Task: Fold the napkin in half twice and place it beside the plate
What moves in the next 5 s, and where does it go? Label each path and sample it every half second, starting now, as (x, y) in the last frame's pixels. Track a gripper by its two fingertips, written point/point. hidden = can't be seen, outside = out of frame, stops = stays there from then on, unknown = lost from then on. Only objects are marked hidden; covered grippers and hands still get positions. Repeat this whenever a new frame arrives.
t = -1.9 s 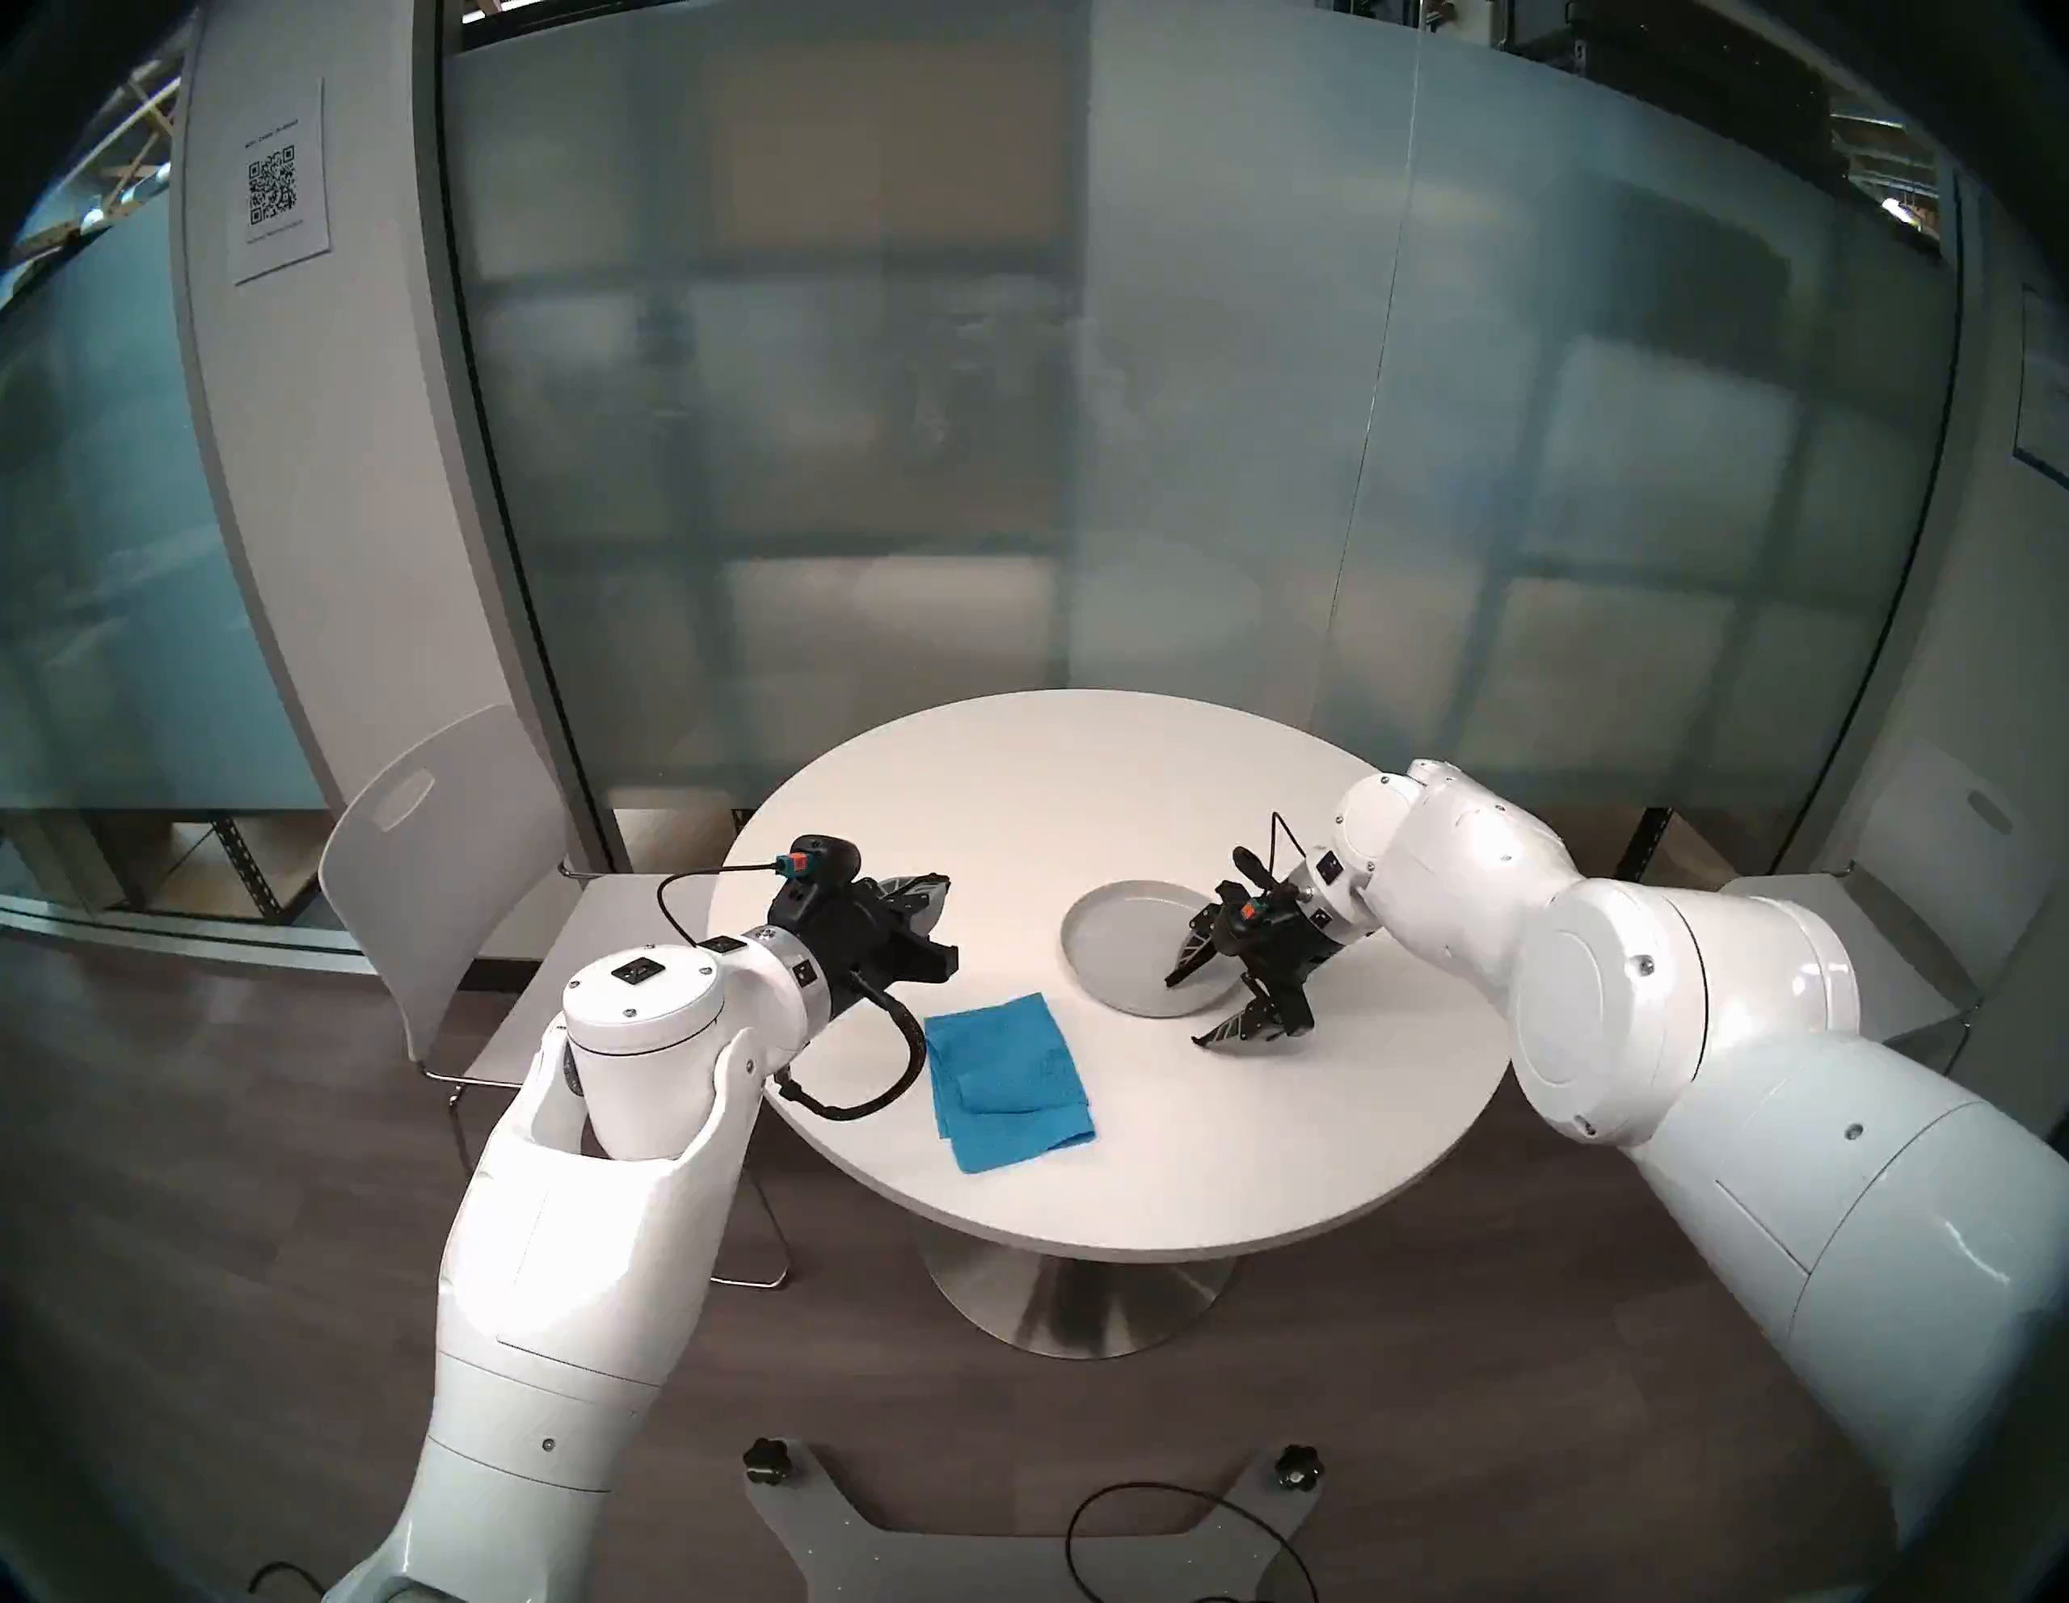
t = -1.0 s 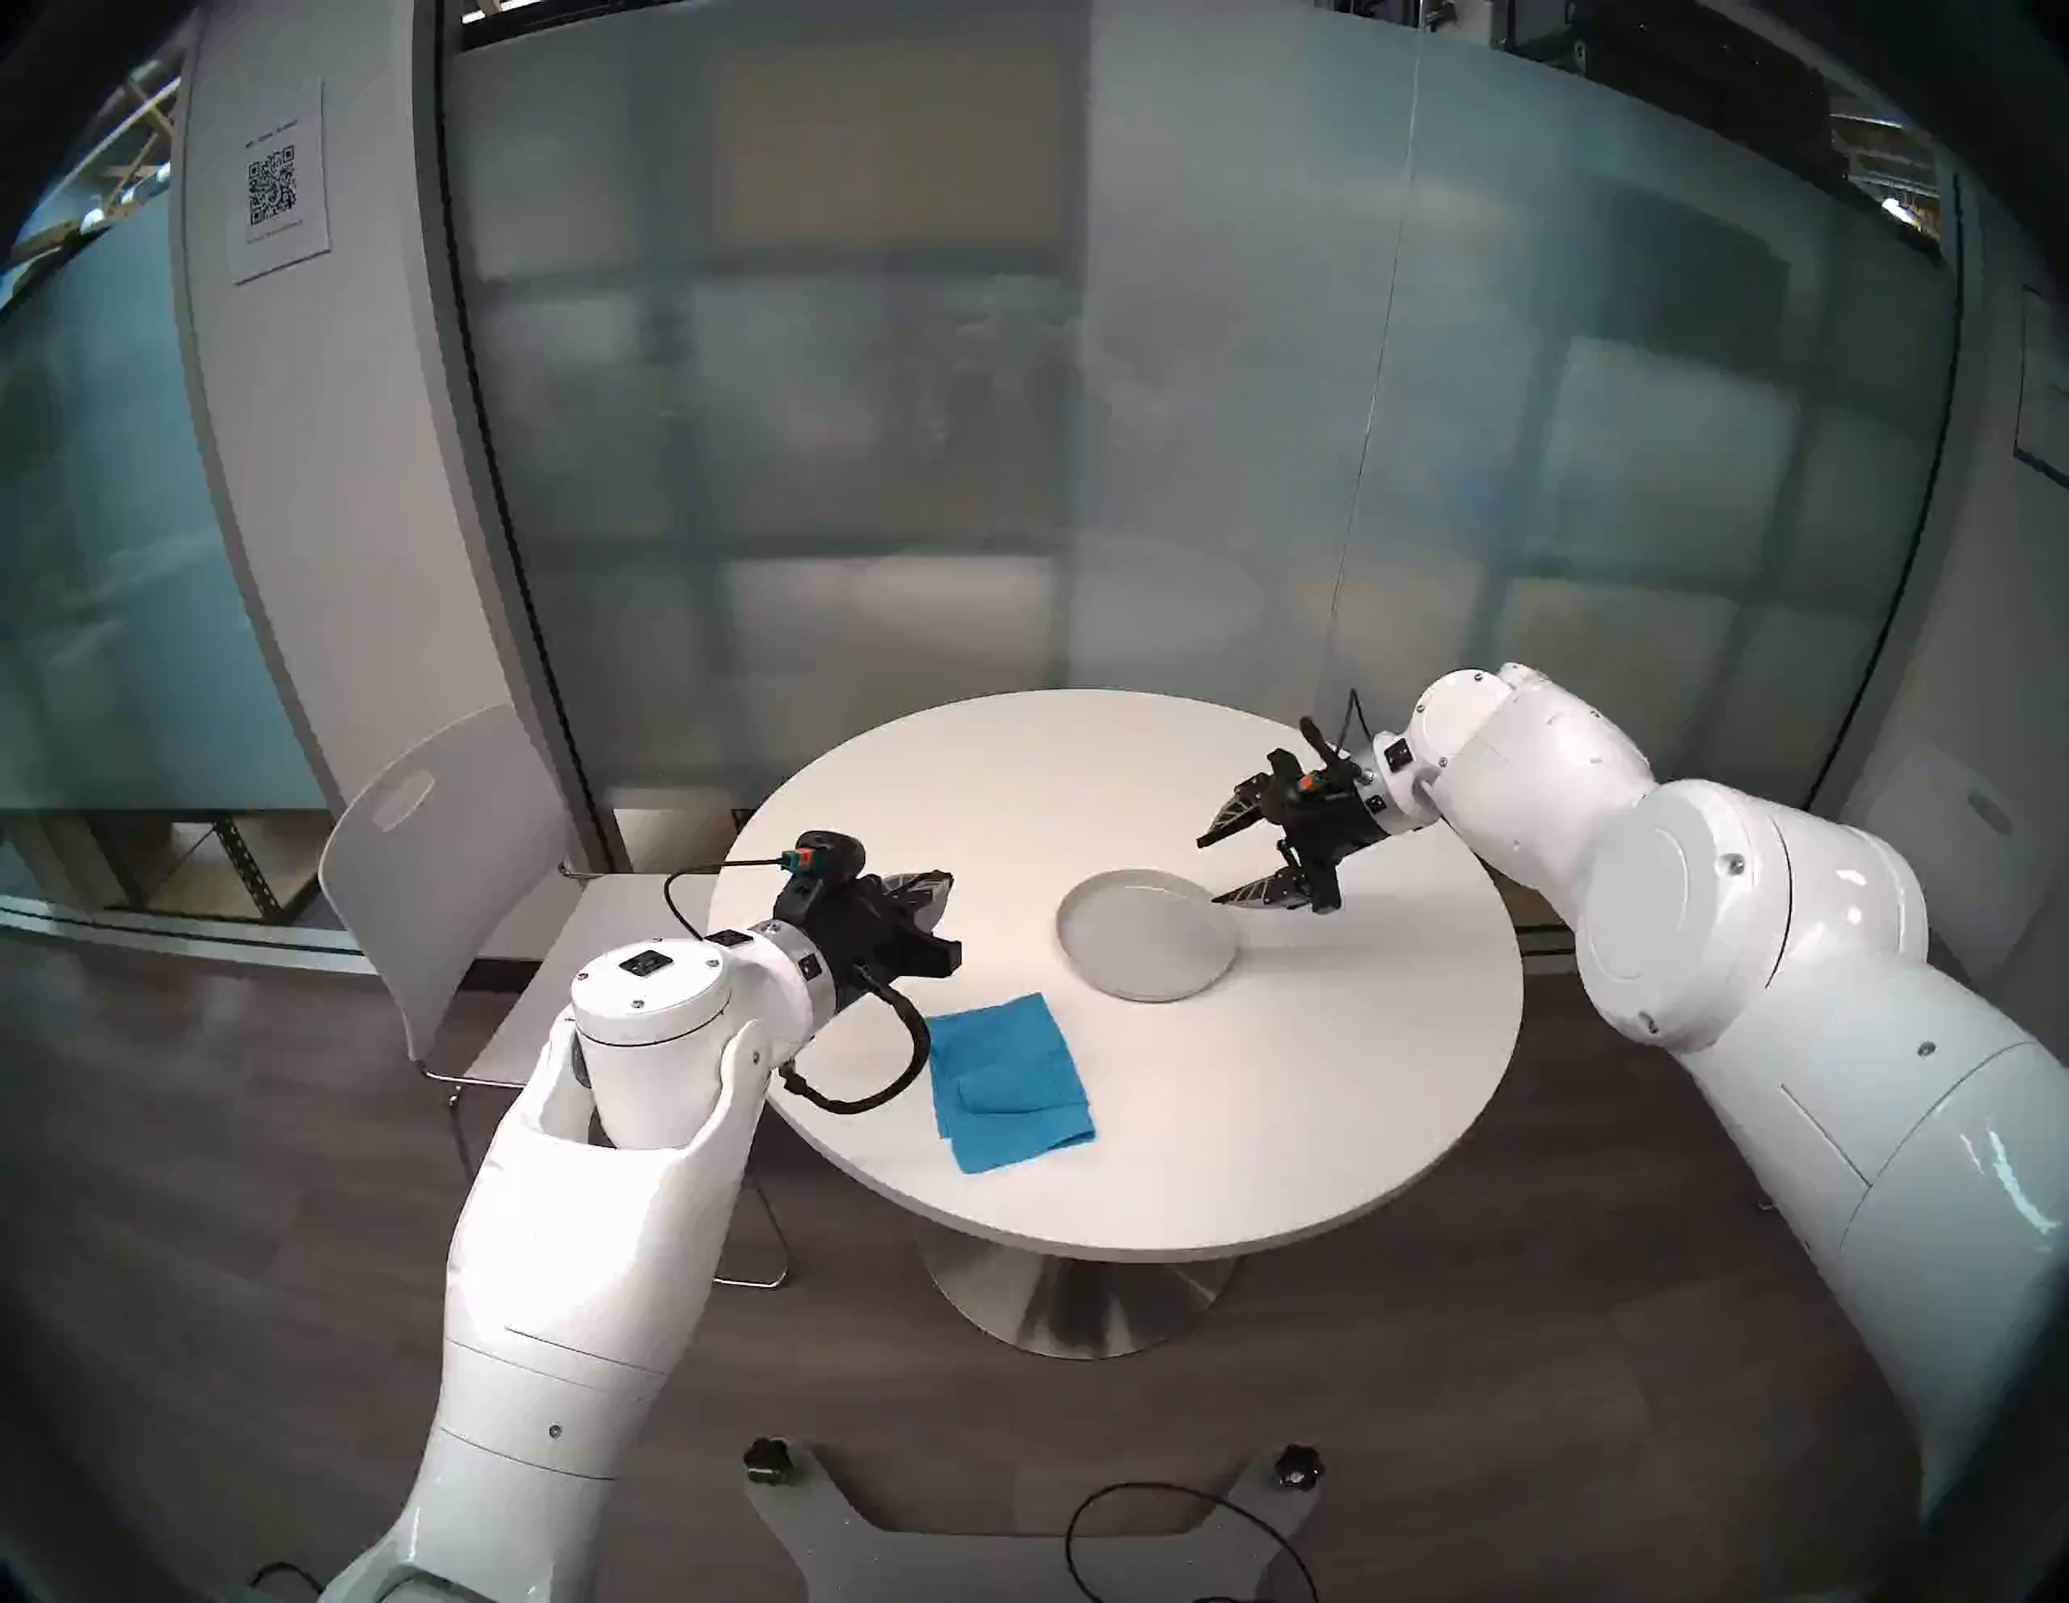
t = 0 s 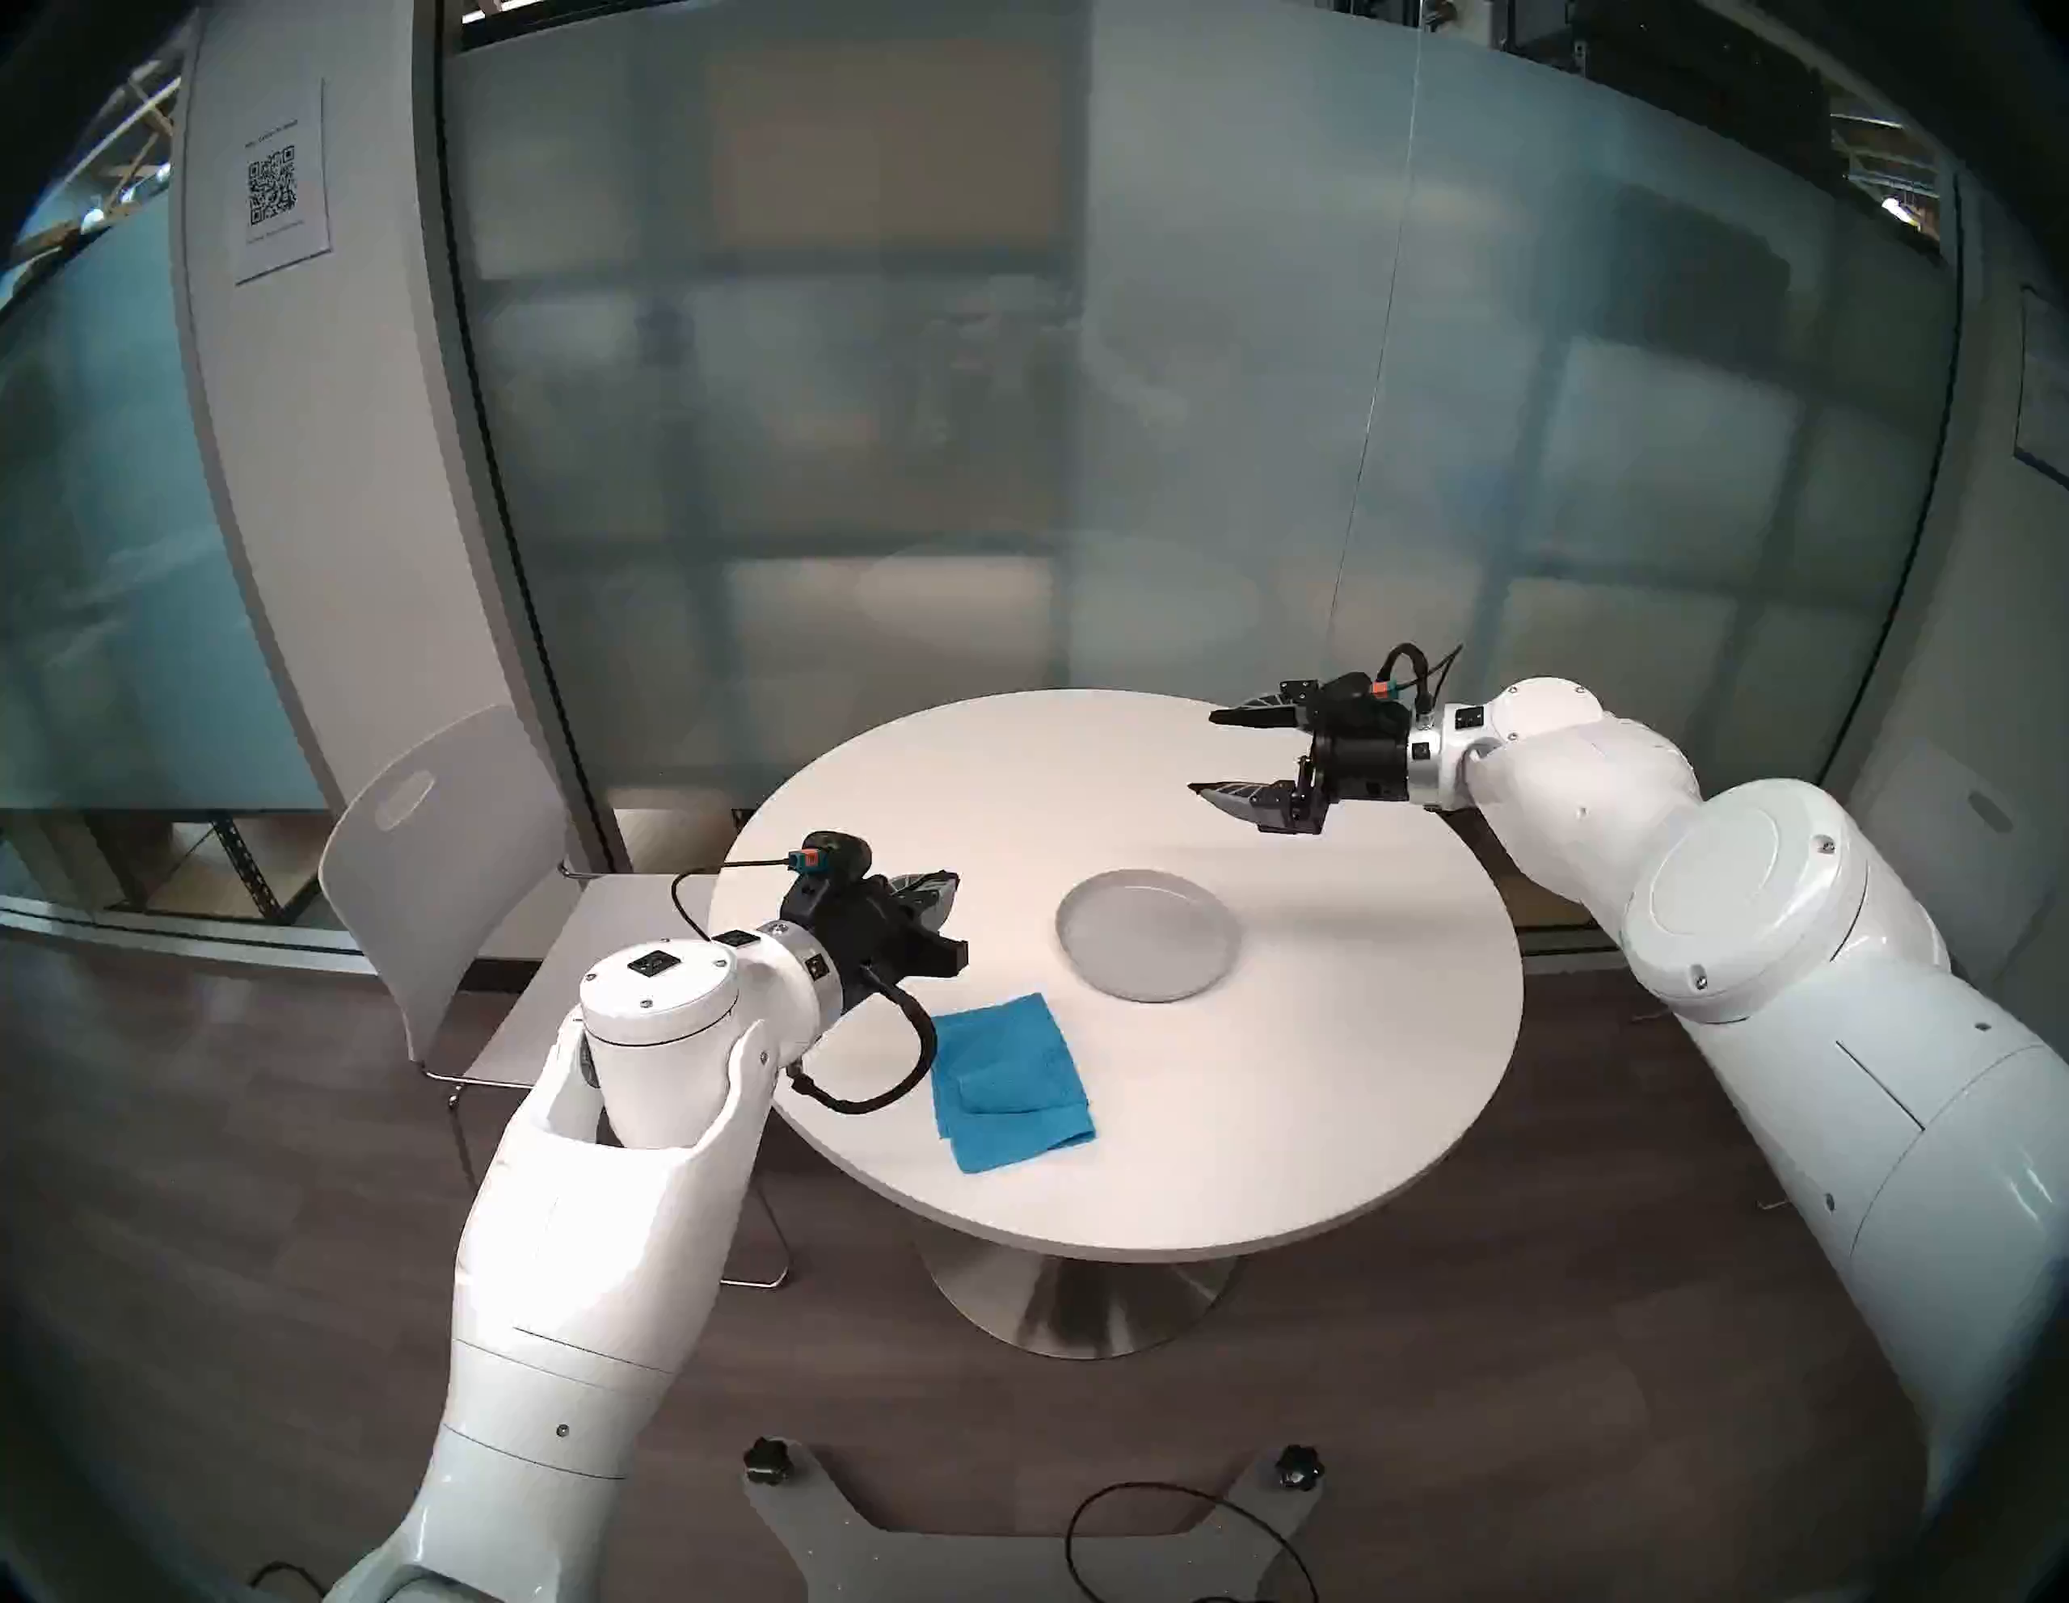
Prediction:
robot's right gripper: (1218, 720)/(1198, 786) (1222, 717)/(1198, 776) (1226, 716)/(1200, 771) (1203, 700)/(1162, 746) (1222, 763)/(1181, 811) (1212, 815)/(1172, 863) (1184, 836)/(1147, 891) (1164, 831)/(1121, 876) (1132, 821)/(1088, 867) (1102, 809)/(1060, 857) (1093, 786)/(1050, 835)

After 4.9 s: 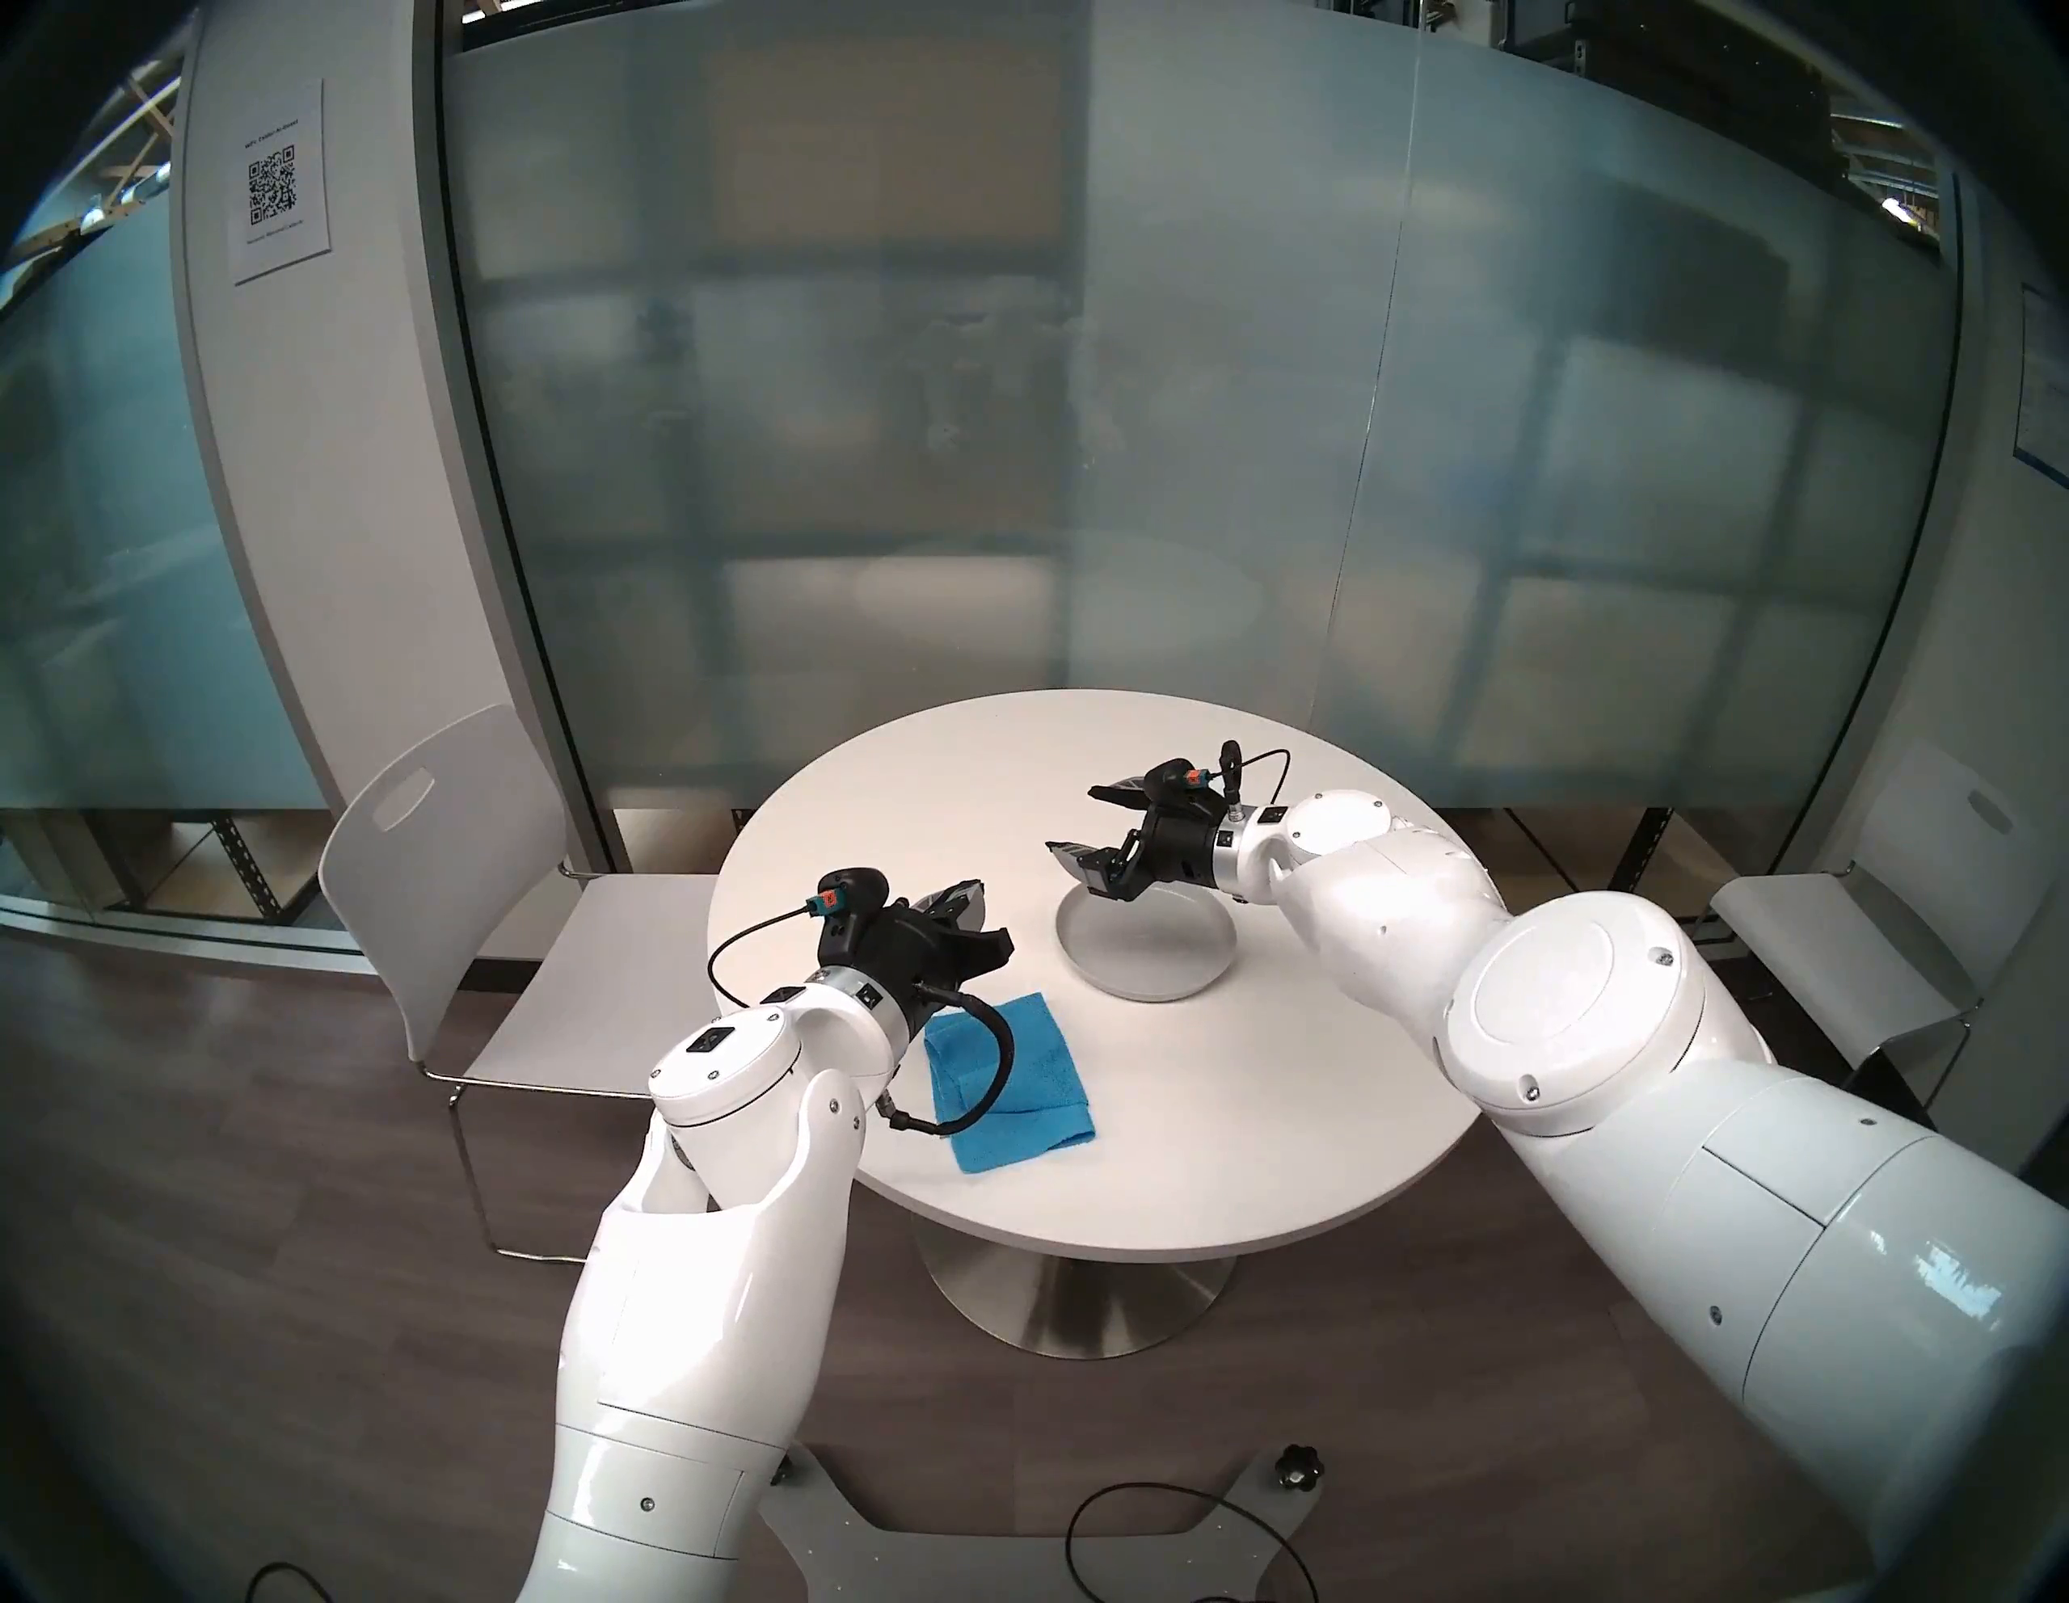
robot's left gripper: (968, 881)/(987, 878) (959, 891)/(980, 888) (961, 904)/(981, 901) (962, 912)/(982, 908) (966, 920)/(986, 916) (971, 925)/(993, 921) stops
robot's right gripper: (1093, 794)/(1051, 844) (1125, 753)/(1078, 799) (1172, 746)/(1120, 787) (1229, 749)/(1174, 787) (1235, 775)/(1179, 810) (1217, 787)/(1160, 822) (1206, 806)/(1148, 839) (1248, 797)/(1187, 829) (1294, 781)/(1231, 813) (1309, 766)/(1243, 798) (1360, 724)/(1291, 759)

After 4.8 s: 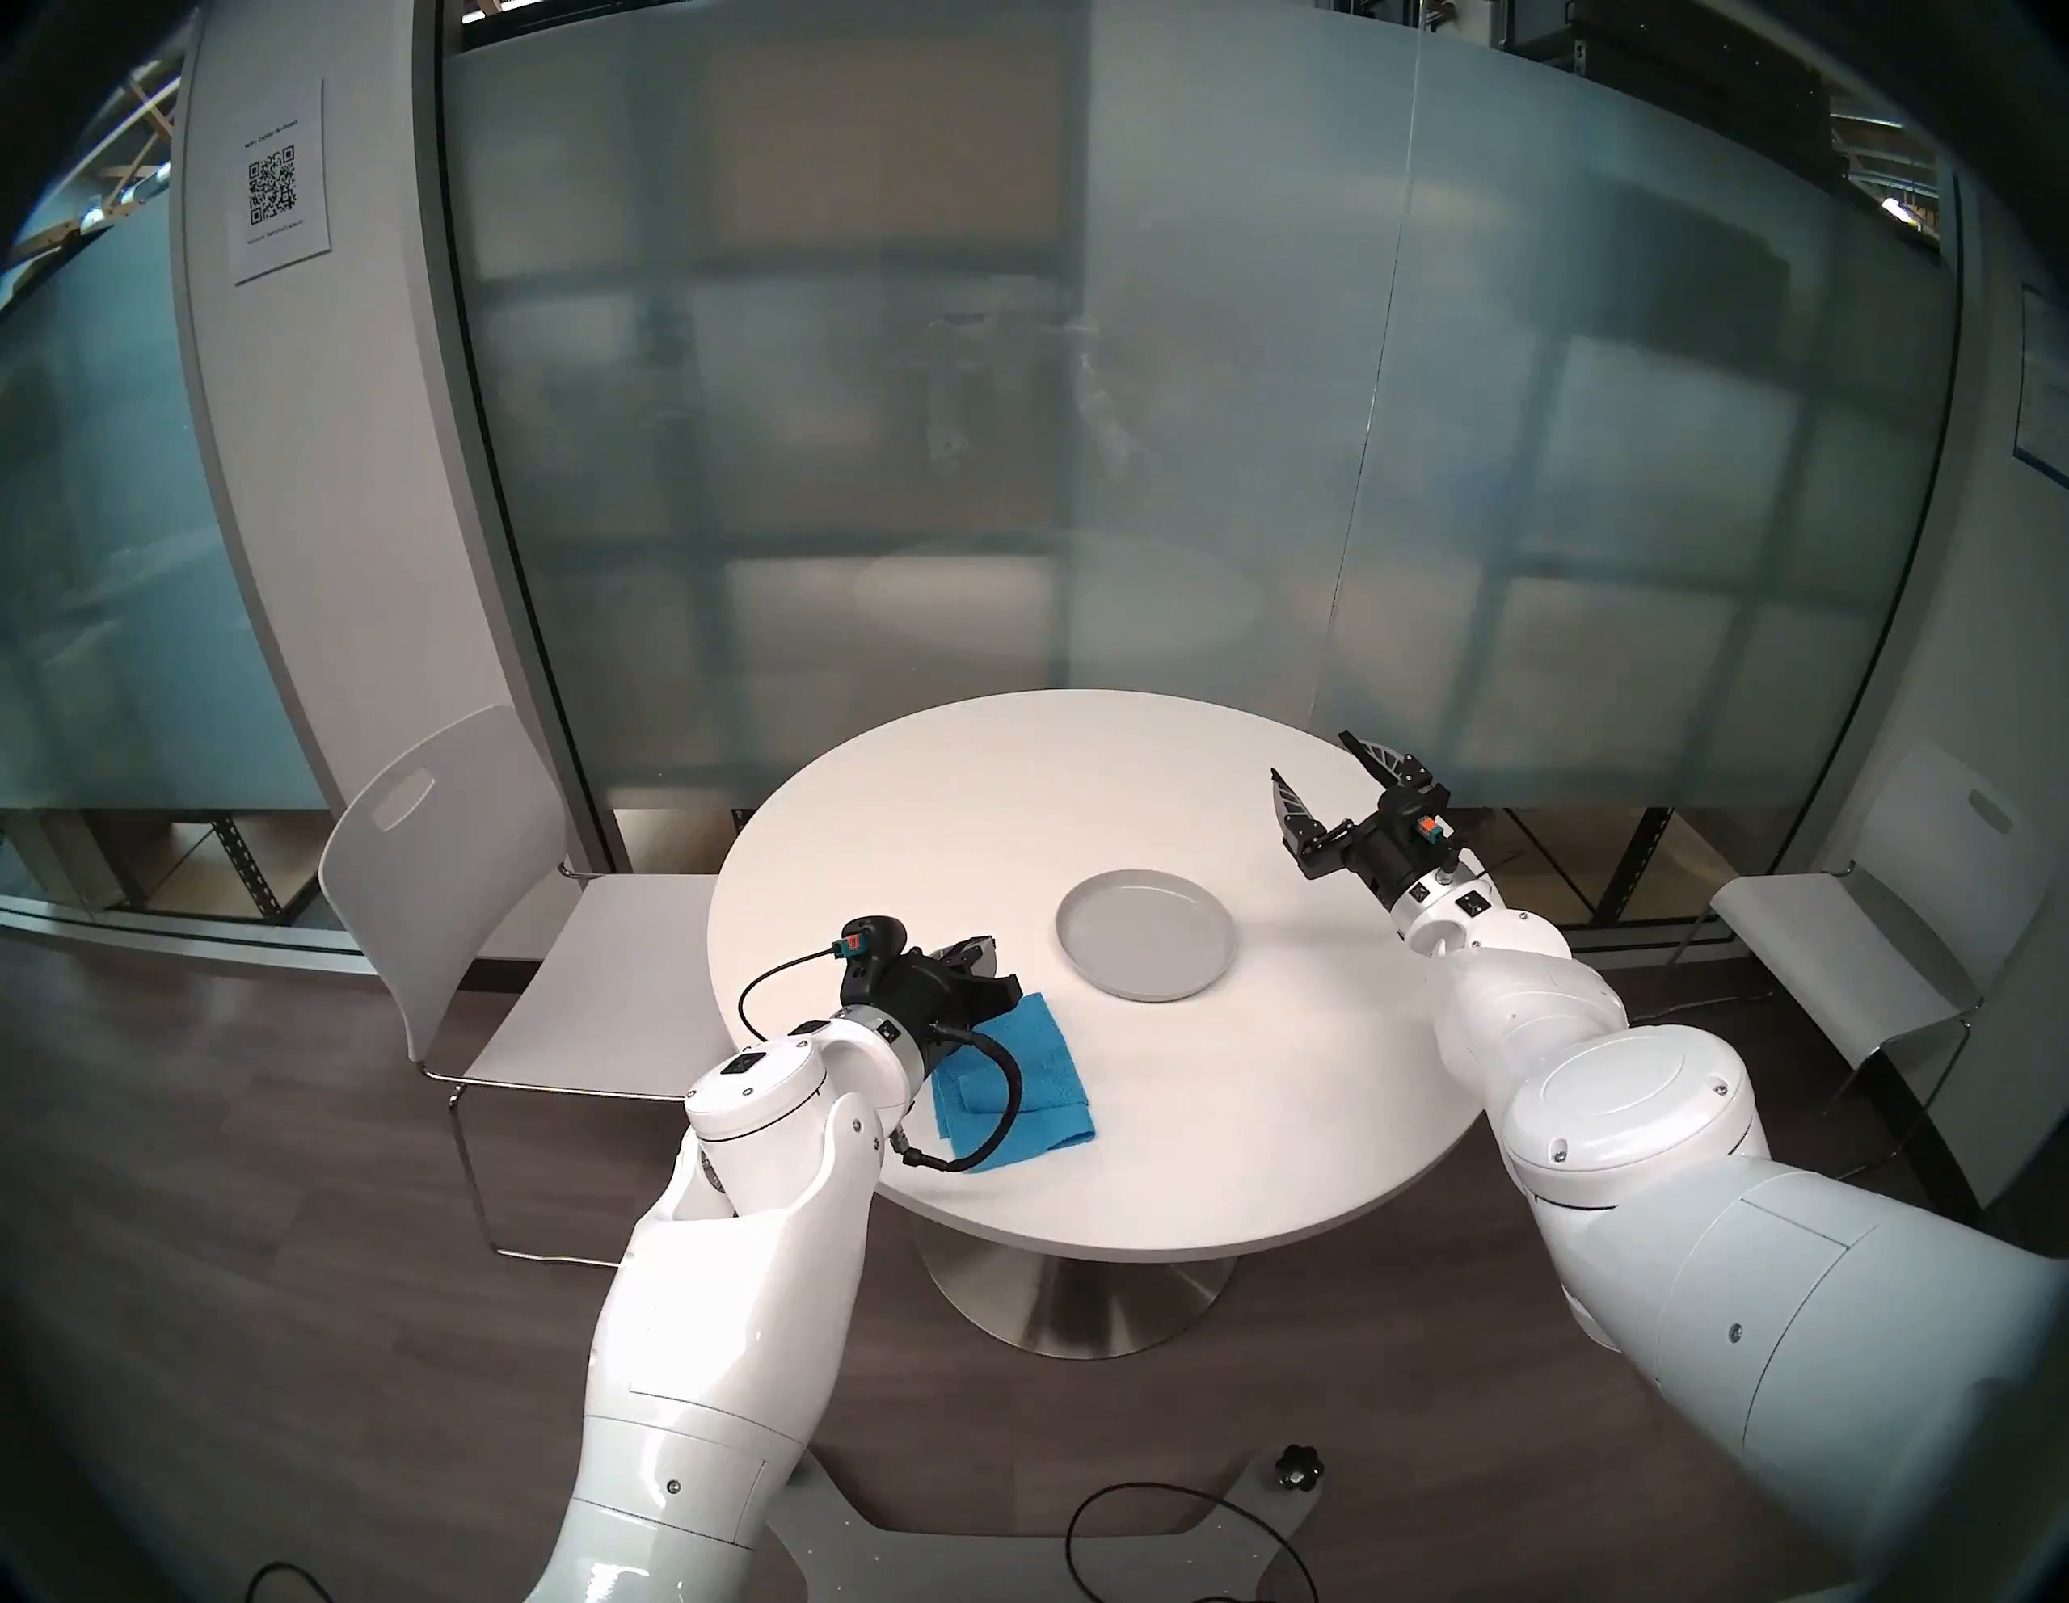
robot's left gripper: (977, 937)/(999, 934) (966, 940)/(987, 936) (955, 945)/(978, 940) (944, 946)/(968, 941) (940, 946)/(964, 941) (943, 949)/(967, 944) (952, 951)/(976, 946) (955, 952)/(979, 947) (952, 951)/(976, 946) (931, 948)/(954, 942) (911, 941)/(933, 935)
robot's right gripper: (1342, 739)/(1274, 772) (1381, 704)/(1310, 741) (1339, 686)/(1270, 728) (1273, 709)/(1210, 755) (1250, 746)/(1192, 795) (1248, 788)/(1193, 838) (1267, 837)/(1217, 889) (1265, 892)/(1222, 948) (1242, 912)/(1205, 972) (1216, 884)/(1183, 949) (1163, 863)/(1136, 931)

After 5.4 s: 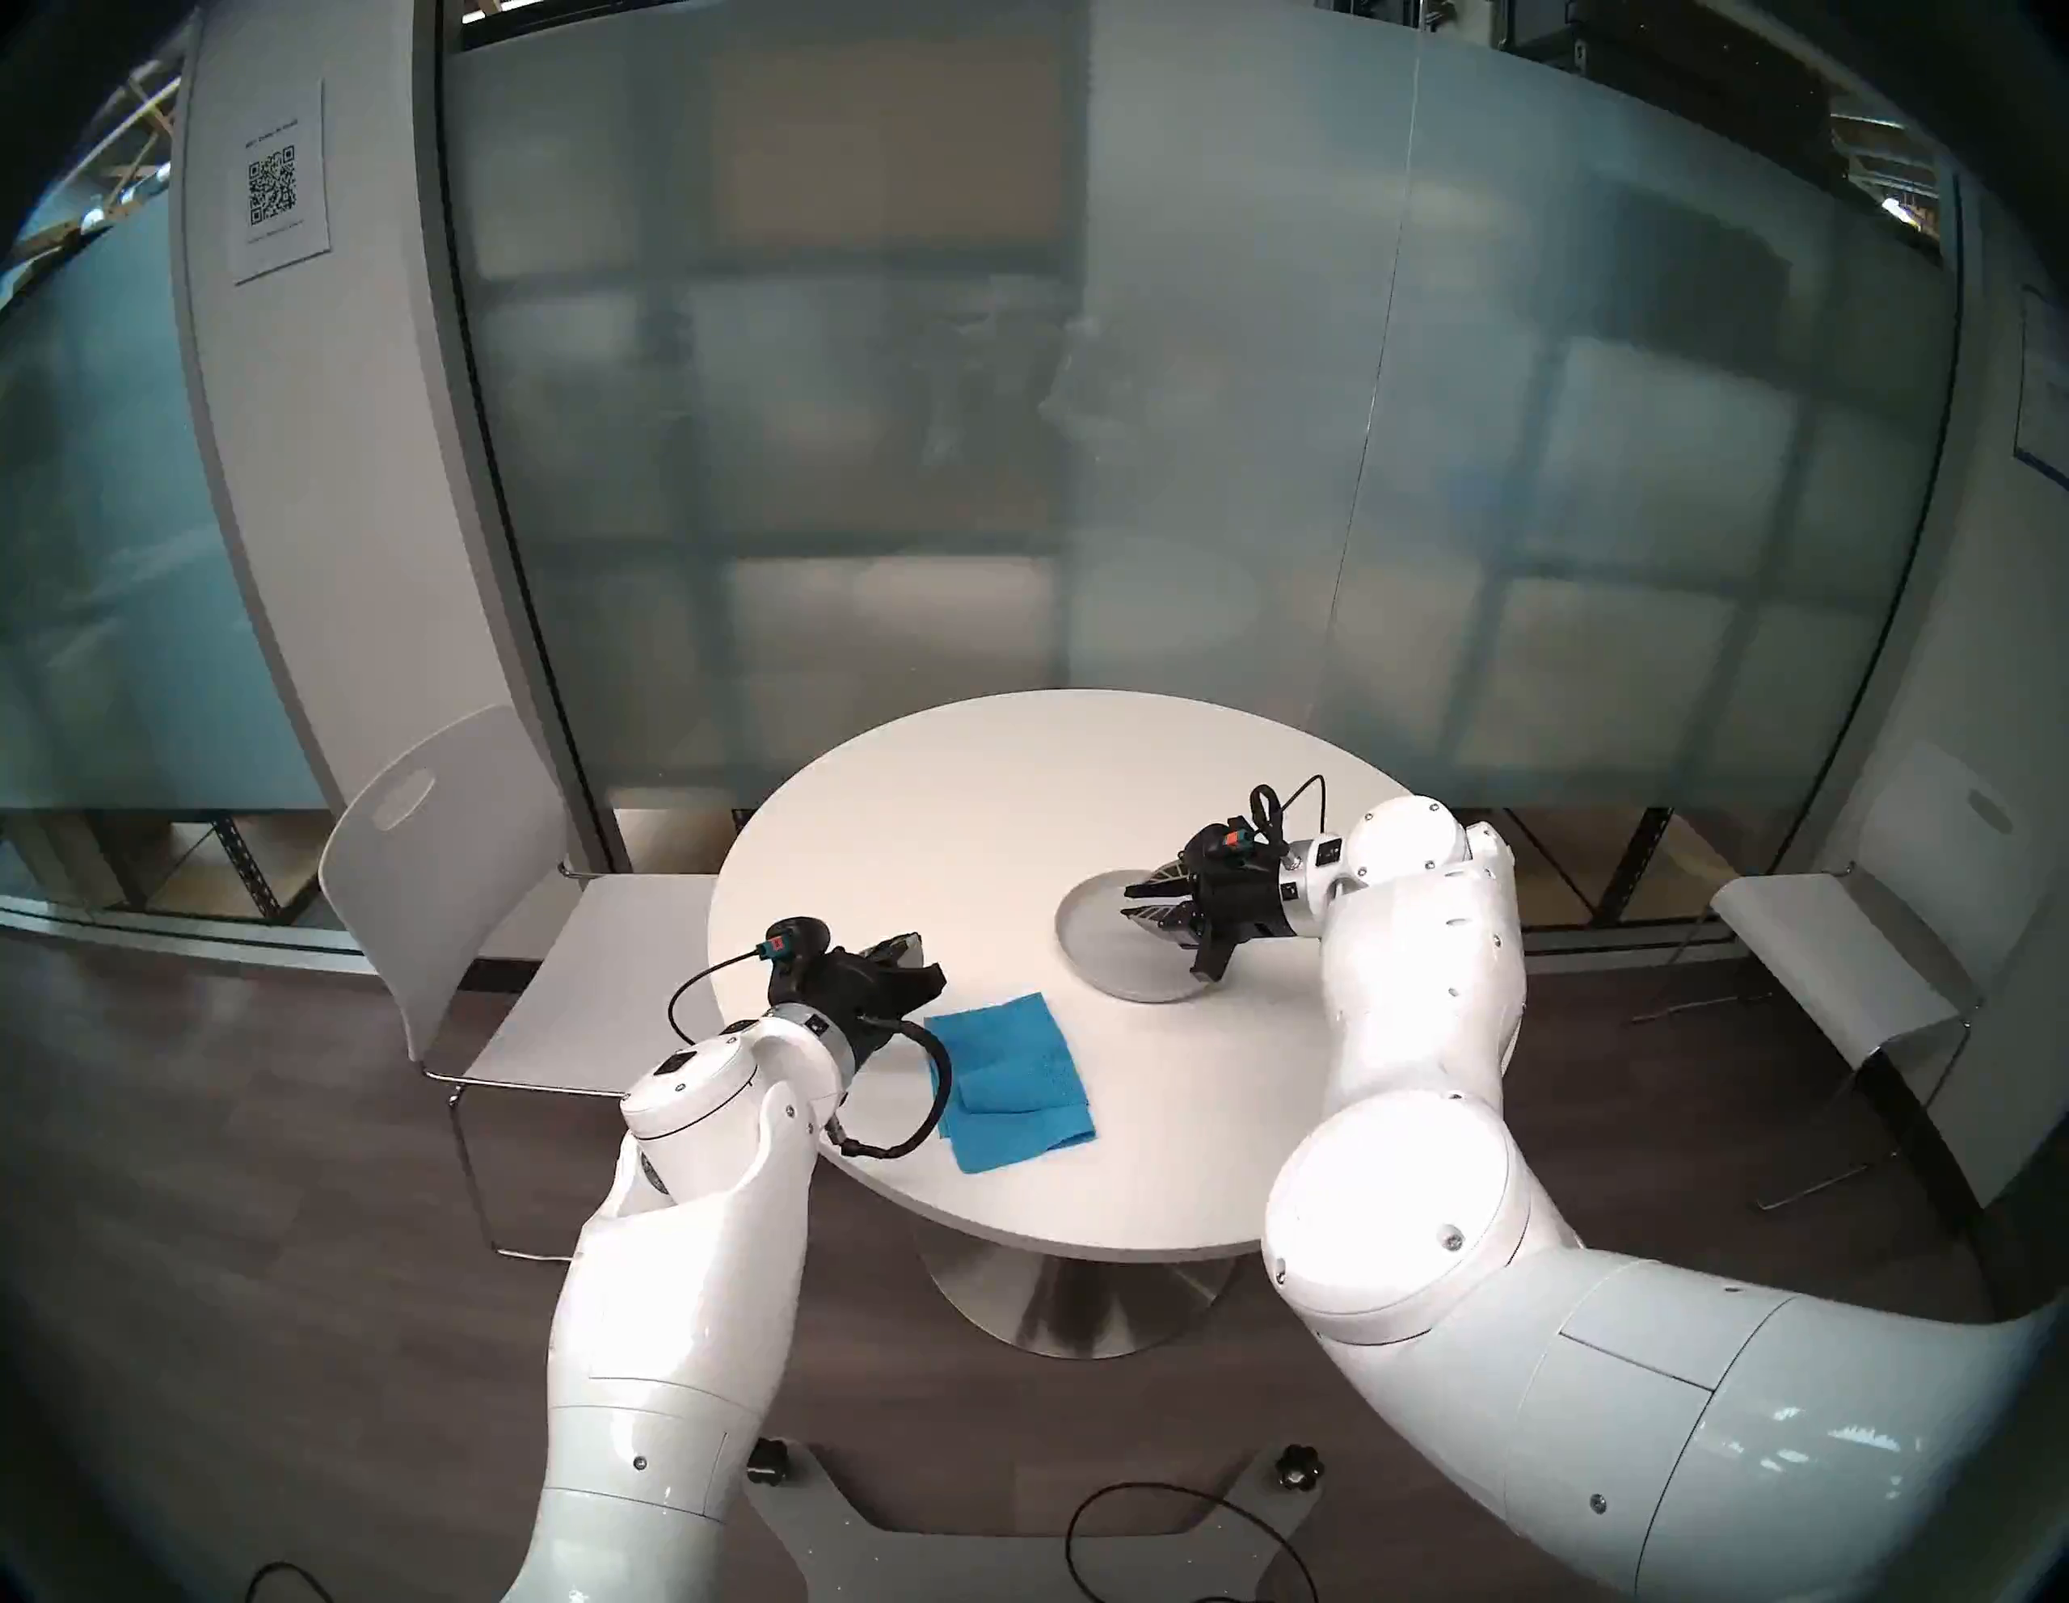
robot's left gripper: (900, 935)/(923, 929) (892, 929)/(915, 922) (894, 921)/(917, 914) (909, 913)/(932, 907) (910, 910)/(933, 904) (920, 911)/(944, 904) (925, 911)/(948, 905) (925, 911)/(948, 905) (912, 911)/(936, 905) (945, 917)/(968, 912) (948, 921)/(971, 915)
robot's right gripper: (1135, 886)/(1125, 919) (1146, 901)/(1139, 929) (1210, 902)/(1198, 938) (1288, 900)/(1263, 957) (1329, 866)/(1313, 896) (1402, 811)/(1375, 849) (1453, 772)/(1397, 821) (1446, 739)/(1376, 784) (1438, 654)/(1352, 710) (1451, 676)/(1358, 720) (1380, 789)/(1293, 813)

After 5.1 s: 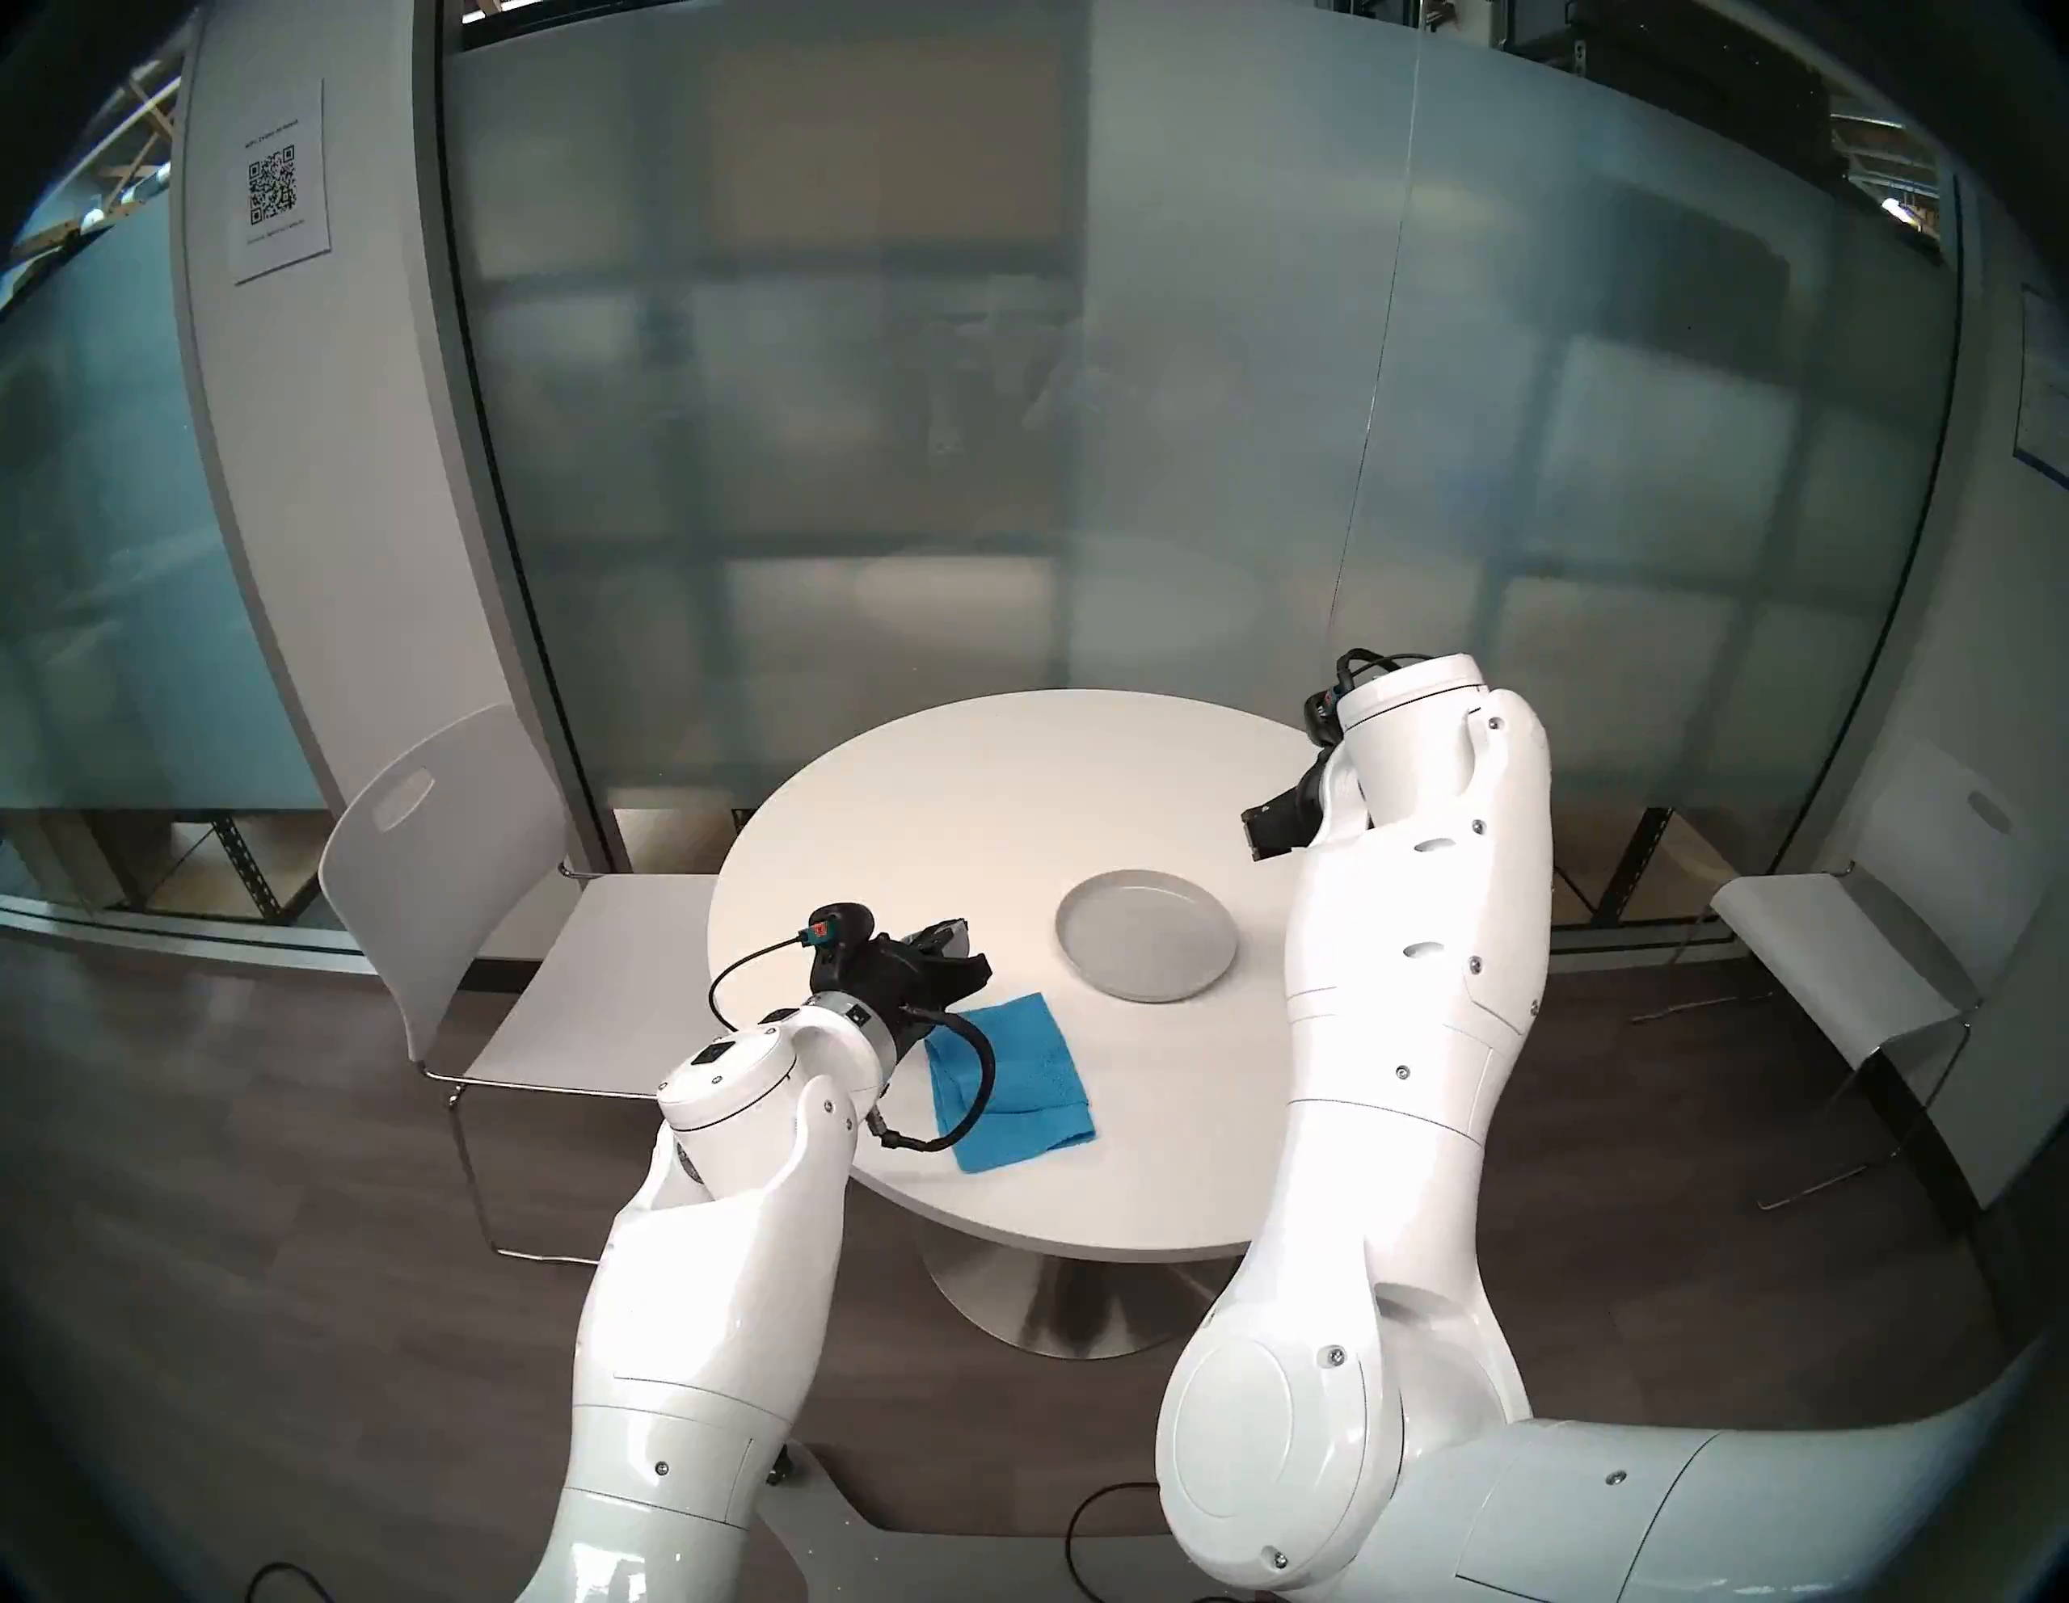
robot's left gripper: (947, 921)/(970, 915) (940, 922)/(964, 915) (934, 919)/(957, 912) (926, 915)/(952, 908) (912, 913)/(937, 906) stops
robot's right gripper: (1356, 814)/(1270, 836) (1238, 883)/(1159, 899) (1186, 919)/(1136, 928) (1161, 963)/(1119, 972) (1149, 973)/(1112, 982) (1159, 933)/(1156, 933) (1177, 930)/(1174, 930) (1183, 956)/(1181, 955) (1187, 966)/(1184, 965) stops

